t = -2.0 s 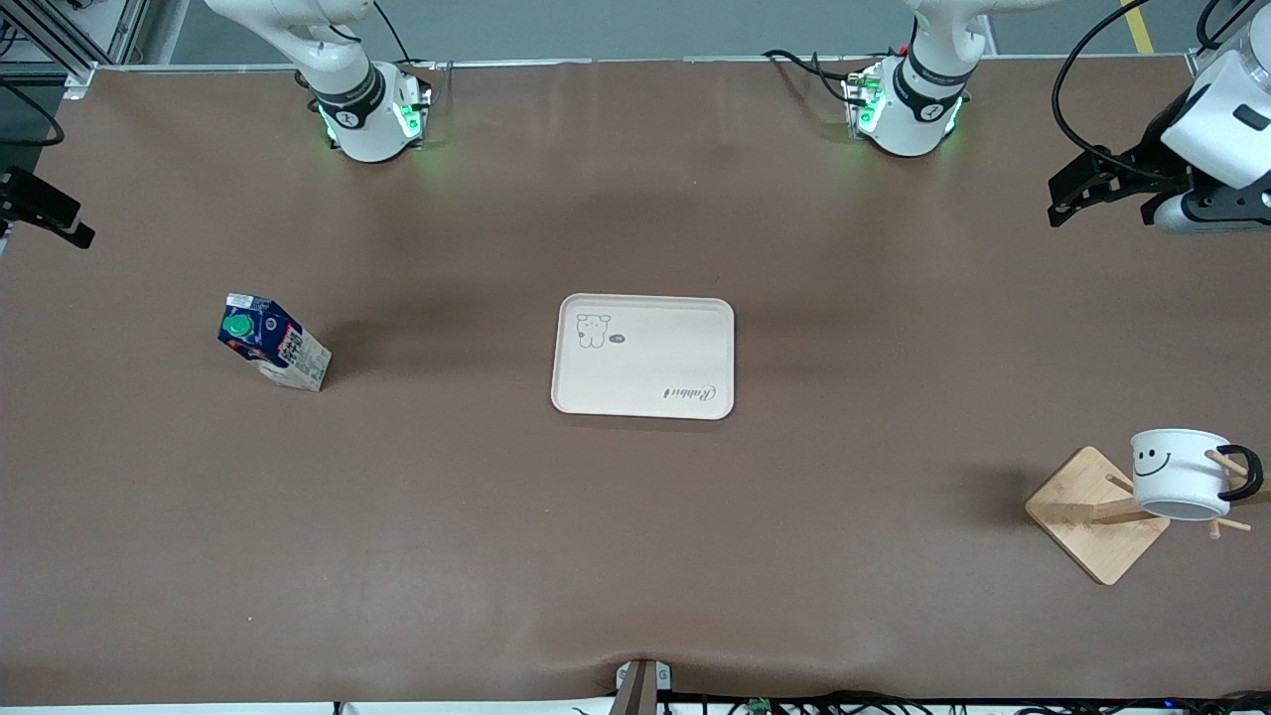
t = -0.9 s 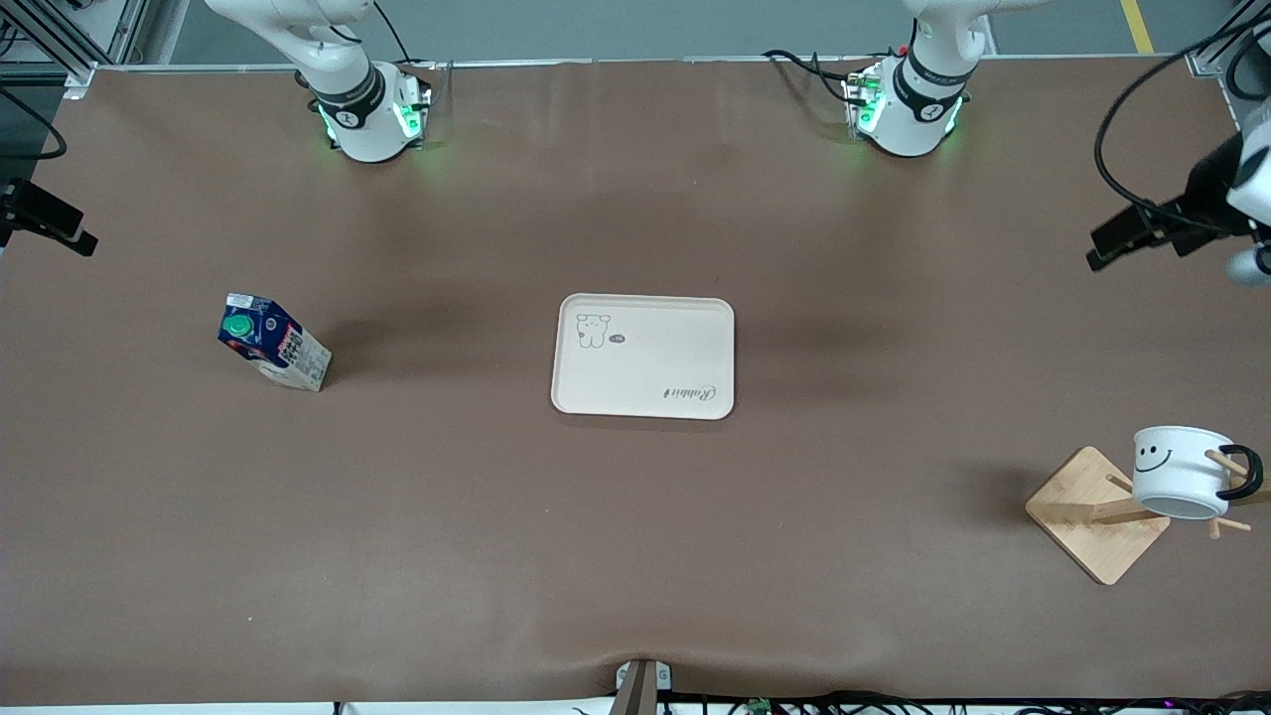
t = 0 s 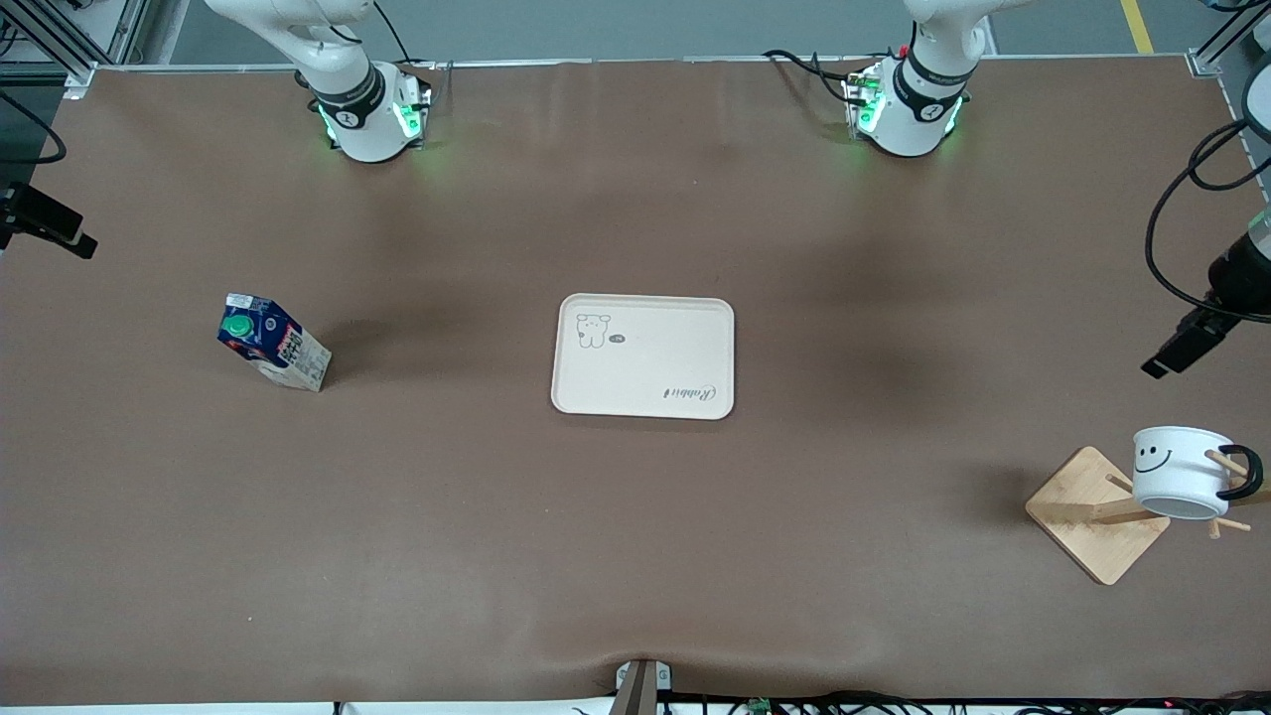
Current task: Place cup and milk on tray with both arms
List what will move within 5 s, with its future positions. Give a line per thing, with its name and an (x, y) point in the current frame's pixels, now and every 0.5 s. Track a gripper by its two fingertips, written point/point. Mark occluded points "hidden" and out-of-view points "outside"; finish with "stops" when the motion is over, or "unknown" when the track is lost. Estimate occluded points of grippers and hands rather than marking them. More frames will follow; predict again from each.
white smiley mug: (1188, 473) (1188, 473) (1188, 473) (1189, 473) (1191, 473) (1189, 472) (1185, 469) (1180, 467) (1176, 461) (1171, 455) (1130, 444)
robot's left gripper: (1154, 371)/(1191, 326) (1172, 421)/(1201, 378) (1174, 451)/(1202, 412) (1160, 467)/(1187, 435) (1158, 468)/(1176, 450) (1154, 468)/(1169, 454) (1151, 469)/(1158, 462) (1149, 468)/(1151, 466) (1144, 467)/(1147, 465) (1138, 454)/(1141, 452) (1104, 441)/(1107, 439)

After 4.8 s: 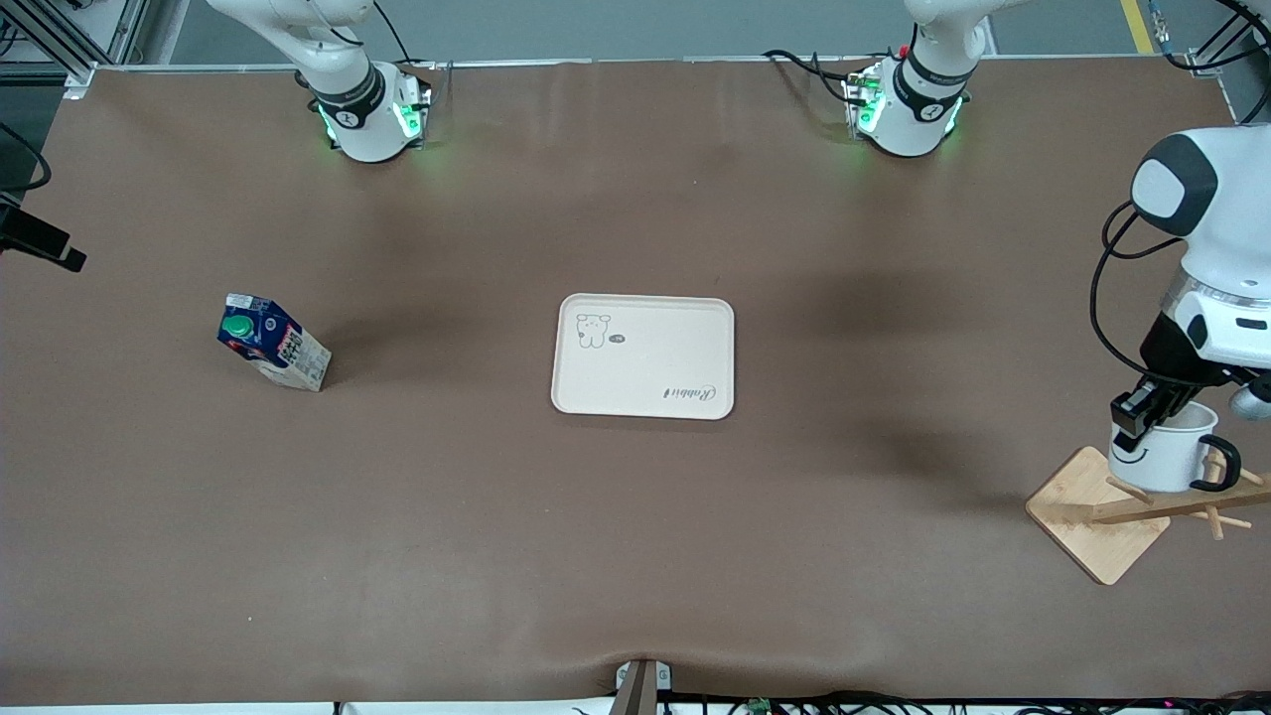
white smiley mug: (1166, 449) (1075, 437) (908, 413) hidden hidden hidden hidden hidden (707, 328) stops
robot's left gripper: (1127, 445)/(1131, 443) (1038, 424)/(1043, 422) (880, 393)/(884, 392) (751, 353)/(755, 352) (693, 330)/(697, 329) (682, 319)/(685, 318) (680, 321)/(684, 319) (666, 332)/(698, 322) (680, 348)/(734, 327) (798, 372)/(859, 351) (915, 382)/(986, 361)
robot's right gripper: (18, 259)/(90, 271) (37, 280)/(107, 292) (30, 280)/(101, 292) (34, 297)/(106, 309) (78, 323)/(144, 334) (107, 336)/(170, 345) (141, 343)/(200, 351) (205, 340)/(260, 345) (216, 315)/(270, 322) (230, 314)/(283, 321) (245, 316)/(281, 320)

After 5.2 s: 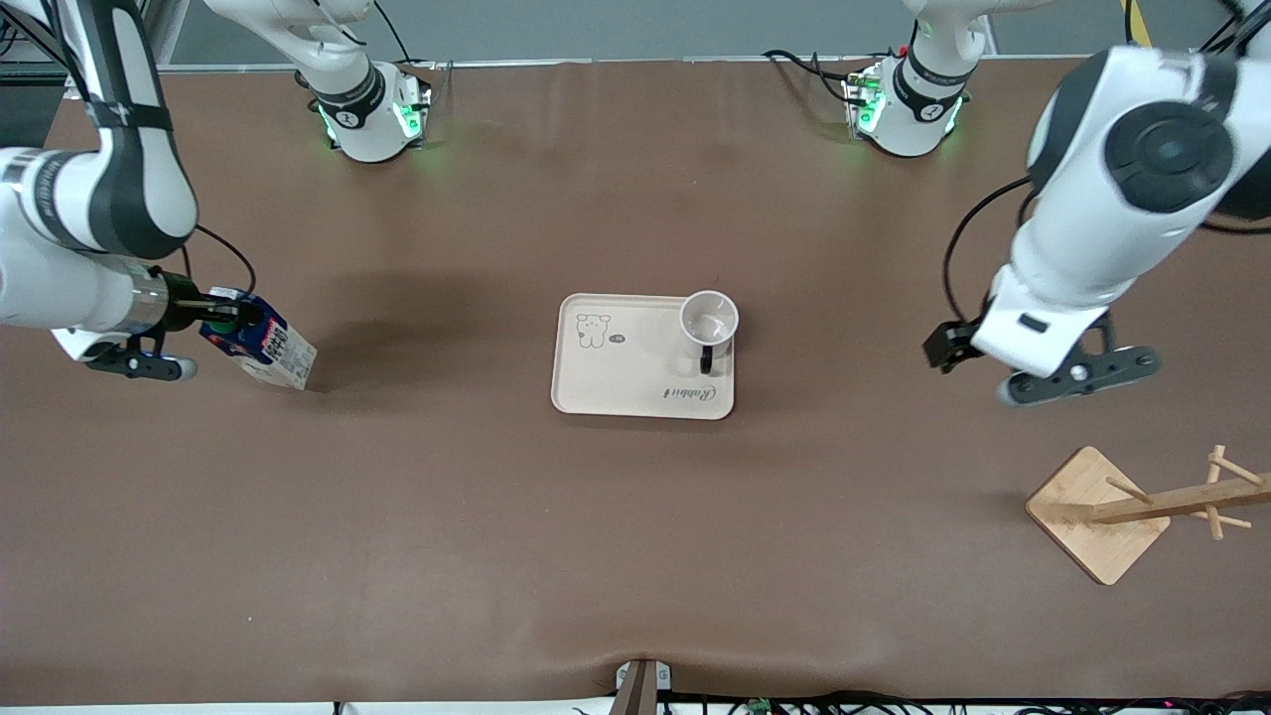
blue and white milk carton: (260, 340) (310, 343) (359, 347) (518, 344) (574, 345) (583, 347) (586, 344) (588, 337) stops
robot's left gripper: (947, 363)/(1024, 345) (1009, 329)/(1097, 315) (1068, 275)/(1163, 270) (1068, 236)/(1160, 229) (1070, 231)/(1162, 225) (1047, 224)/(1135, 220) stops
robot's right gripper: (230, 311)/(266, 316) (218, 304)/(258, 306) (303, 314)/(348, 312) (500, 307)/(541, 305) (554, 326)/(594, 326) (564, 325)/(603, 326) (568, 320)/(606, 320) (569, 316)/(606, 315) (559, 313)/(615, 311) stops

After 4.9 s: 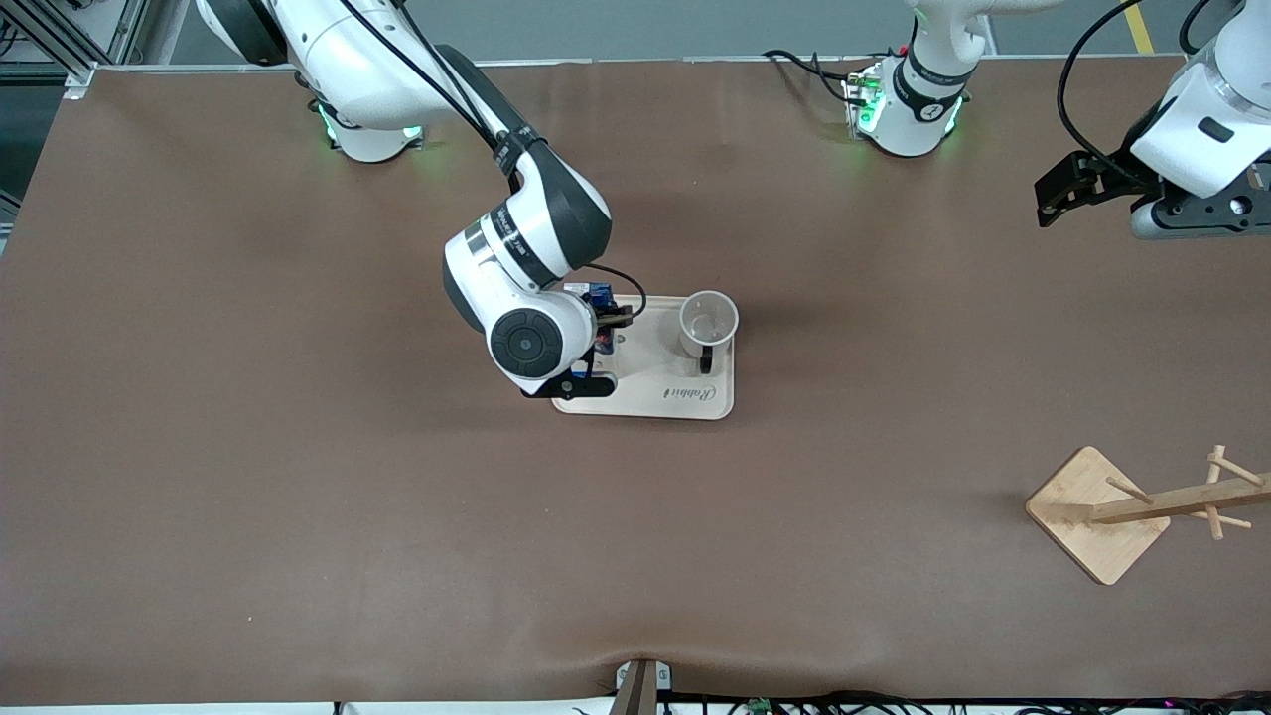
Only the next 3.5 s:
robot's left gripper: (1044, 219)/(1131, 215) (1045, 219)/(1131, 214) (1046, 218)/(1133, 214) (1047, 217)/(1134, 213) (1055, 216)/(1142, 211) (1060, 215)/(1148, 209) (1064, 206)/(1152, 200) (1071, 202)/(1162, 196)
robot's right gripper: (560, 312)/(616, 310) (564, 310)/(621, 307) (560, 316)/(618, 313) (466, 328)/(531, 332) (214, 339)/(285, 352) (80, 304)/(159, 316) (100, 260)/(172, 265) (51, 265)/(128, 271)

